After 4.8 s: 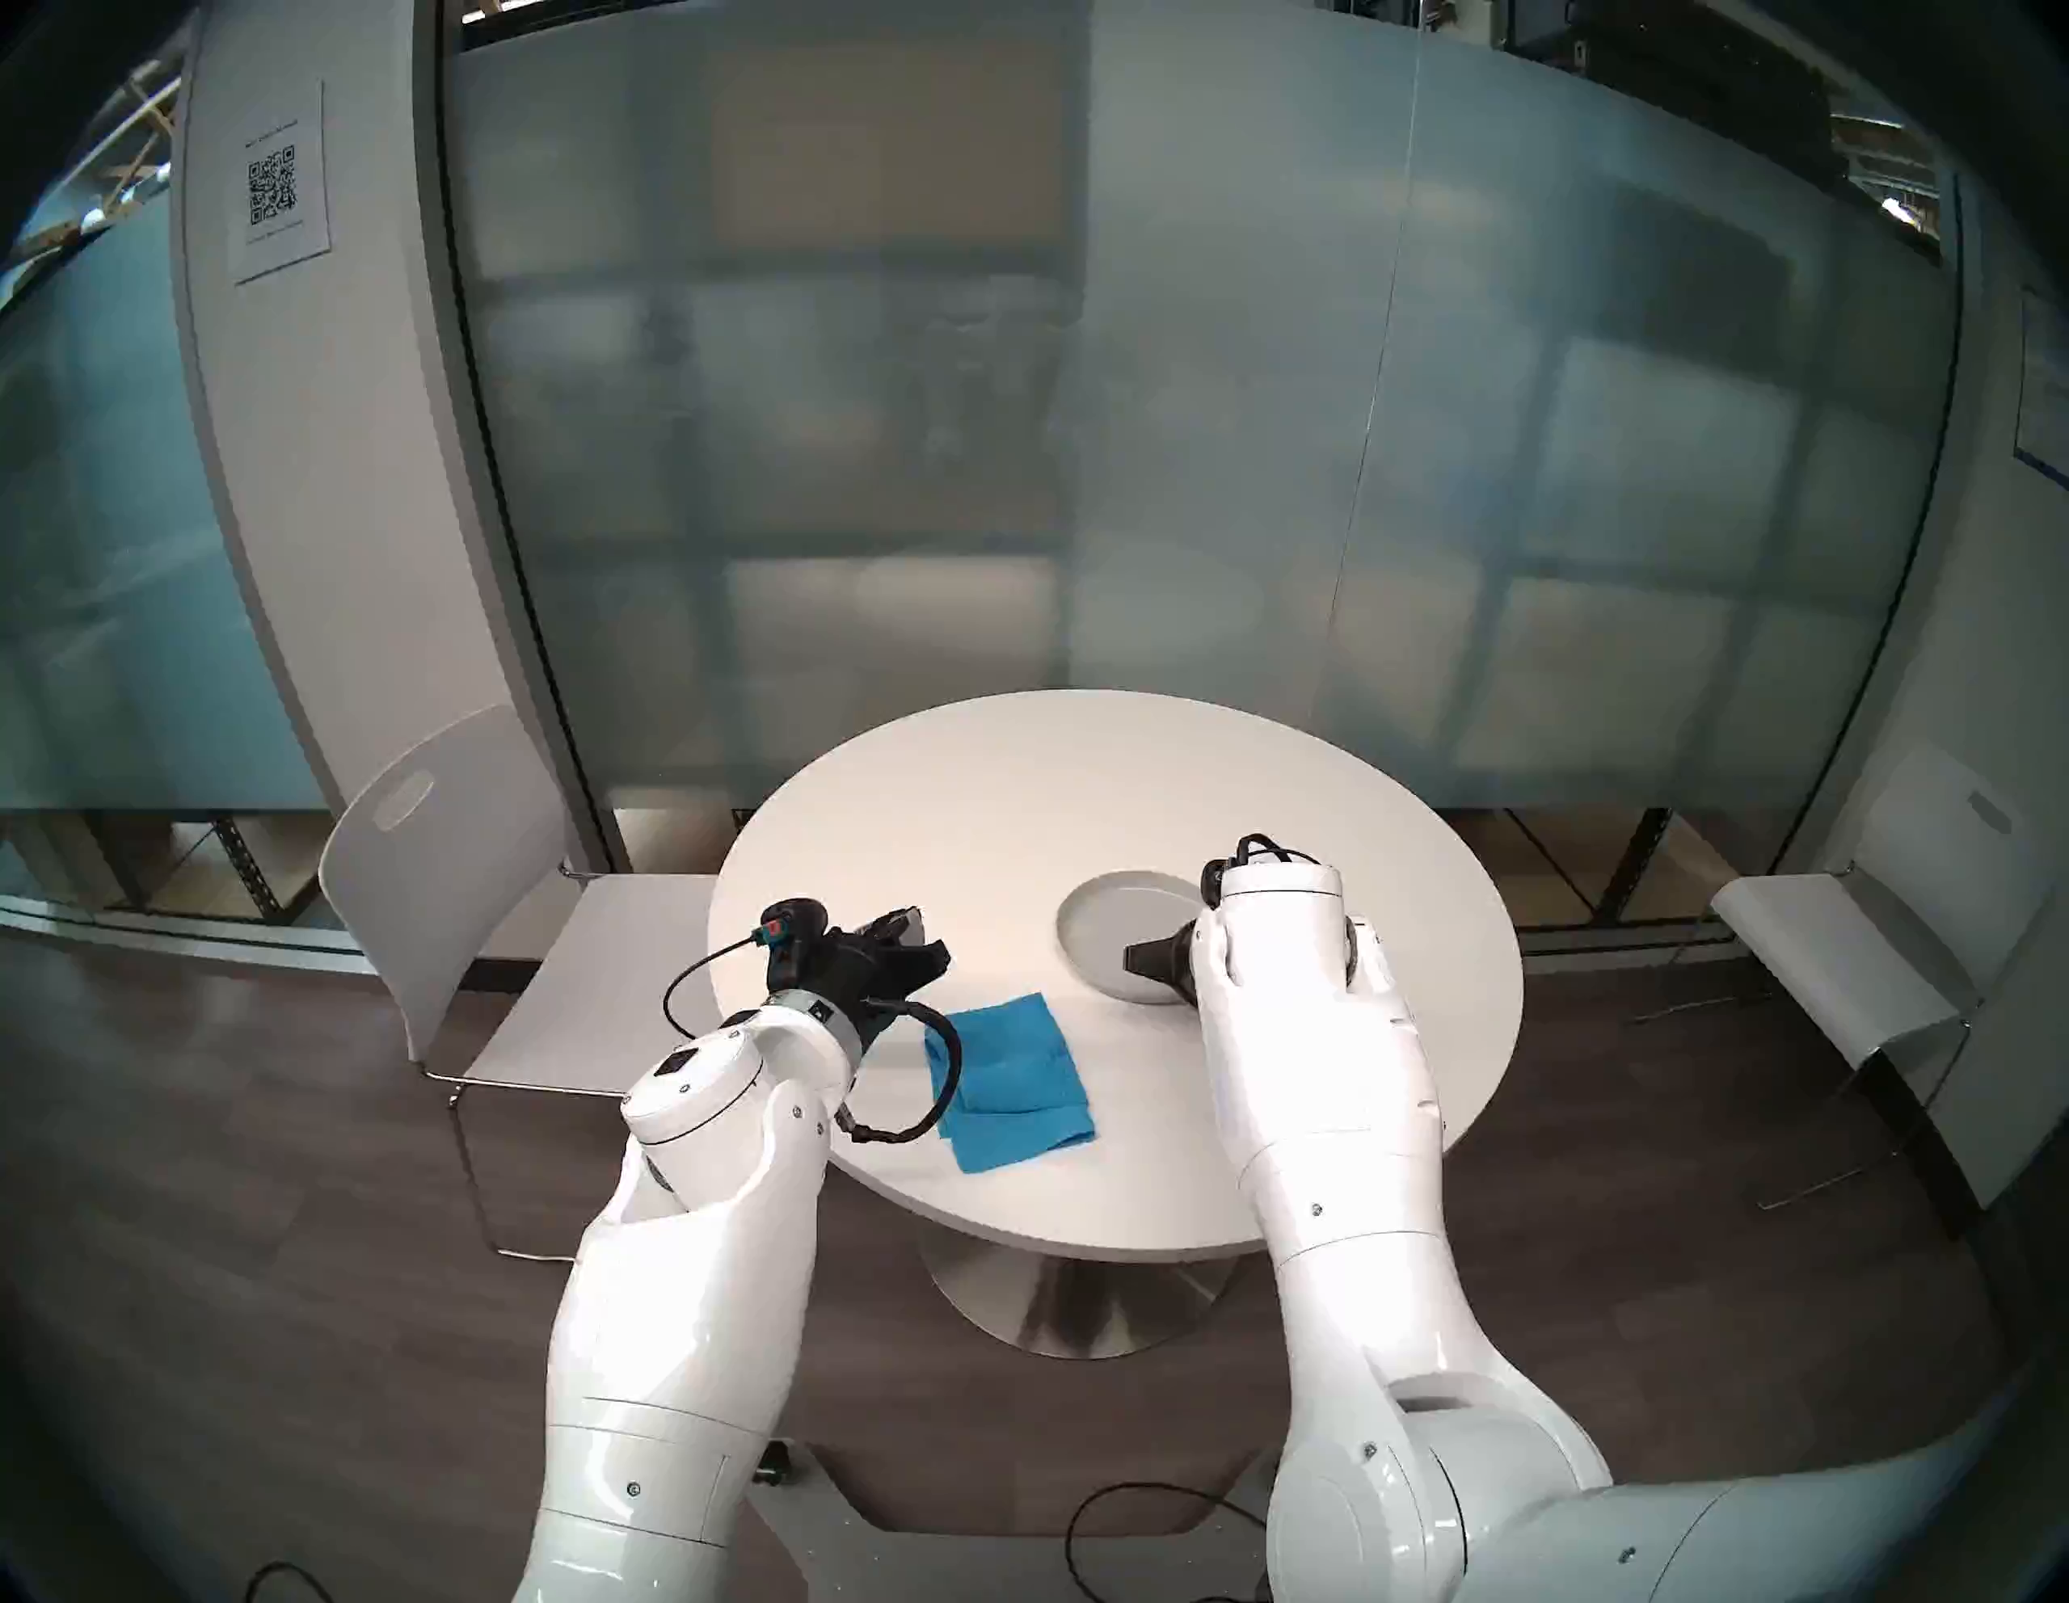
round gray plate: (1148, 937) (1153, 948) (1158, 960) (1161, 968) (1163, 972) (1164, 973) (1164, 973) (1164, 973) (1166, 978) (1172, 997) (1174, 1011)
robot's right gripper: (1183, 971)/(1180, 970) (1185, 987)/(1181, 987) (1186, 1002)/(1181, 1003) (1190, 1025)/(1185, 1026) (1194, 1046)/(1189, 1047) (1193, 1000)/(1188, 1001) (1195, 992)/(1191, 992) (1203, 1003)/(1199, 1003) (1203, 1017)/(1199, 1018) (1210, 1042)/(1206, 1043) (1214, 1071)/(1210, 1072)

